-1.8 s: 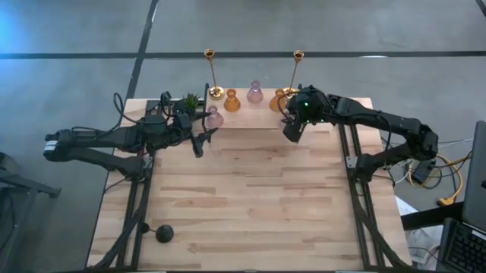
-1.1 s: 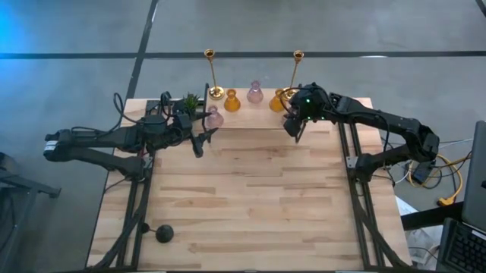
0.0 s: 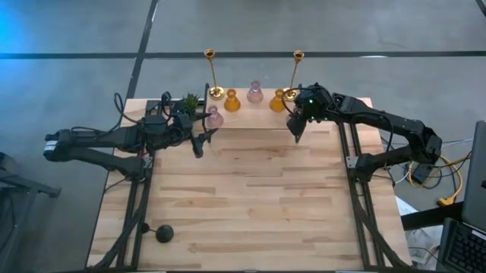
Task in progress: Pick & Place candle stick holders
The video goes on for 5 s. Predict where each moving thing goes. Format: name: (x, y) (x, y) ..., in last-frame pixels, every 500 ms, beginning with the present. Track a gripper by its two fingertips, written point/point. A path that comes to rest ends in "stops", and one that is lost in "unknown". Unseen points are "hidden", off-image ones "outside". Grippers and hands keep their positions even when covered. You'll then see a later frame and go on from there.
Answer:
robot's left gripper: (211, 114)/(217, 128) (211, 114)/(217, 128) (211, 114)/(217, 128) (211, 115)/(217, 128) (211, 115)/(217, 129) (211, 115)/(217, 129) (211, 115)/(217, 129) (211, 115)/(217, 129) (198, 127)/(202, 137) (179, 171)/(179, 172) (168, 191)/(168, 191)
robot's right gripper: (290, 116)/(295, 111) (290, 116)/(294, 111) (289, 116)/(294, 111) (288, 114)/(292, 109) (288, 114)/(292, 109) (286, 114)/(292, 106) (285, 114)/(293, 104) (285, 109)/(292, 99) (289, 151)/(289, 147) (299, 179)/(299, 179) (295, 177)/(295, 177)

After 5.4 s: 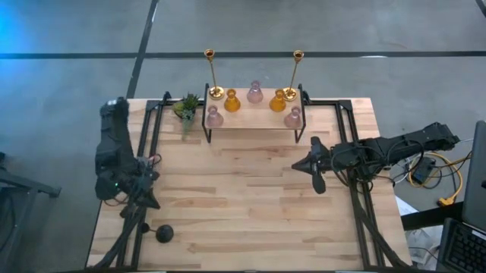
black candlestick holder: (159, 232) (159, 232) (159, 232) (159, 232) (159, 232) (164, 228) (188, 208) (217, 183) (246, 159) (254, 135) (256, 113)
robot's left gripper: (160, 209)/(160, 209) (146, 231)/(146, 231) (149, 233)/(145, 236) (156, 229)/(146, 238) (159, 231)/(149, 240) (164, 231)/(164, 232) (186, 217)/(186, 218) (224, 189)/(224, 190) (255, 155)/(255, 156) (258, 124)/(259, 125) (259, 106)/(260, 106)
robot's right gripper: (292, 167)/(292, 167) (288, 159)/(288, 159) (287, 159)/(287, 159) (286, 159)/(286, 159) (286, 159)/(286, 159) (289, 146)/(289, 146) (299, 140)/(299, 140) (300, 138)/(300, 138) (301, 139)/(301, 139) (307, 136)/(307, 136) (307, 136)/(307, 136)

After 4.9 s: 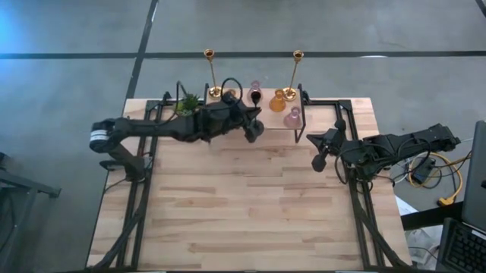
black candlestick holder: (256, 115) (255, 107) stops
robot's left gripper: (260, 109)/(260, 110) (258, 99)/(259, 100) (258, 97)/(259, 98) (259, 97)/(259, 97) (260, 98)/(261, 98) (259, 98)/(260, 99) (258, 96)/(261, 101) (253, 94)/(260, 102) (240, 101)/(246, 110) (228, 127)/(230, 138) (224, 143)/(224, 153)

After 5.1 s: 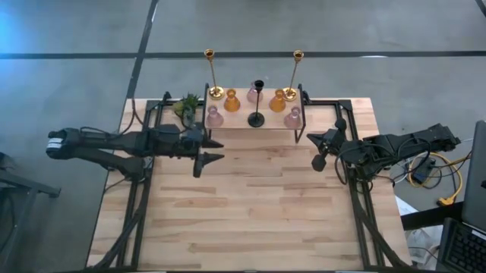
robot's left gripper: (224, 146)/(224, 155) (211, 157)/(210, 167) (194, 163)/(192, 172) stops
robot's right gripper: (307, 135)/(307, 135) (307, 135)/(307, 135) (307, 135)/(307, 135) (307, 136)/(307, 136) (307, 136)/(307, 136) (306, 134)/(306, 134) (301, 145)/(301, 145) (304, 154)/(304, 154) (307, 160)/(307, 160) stops

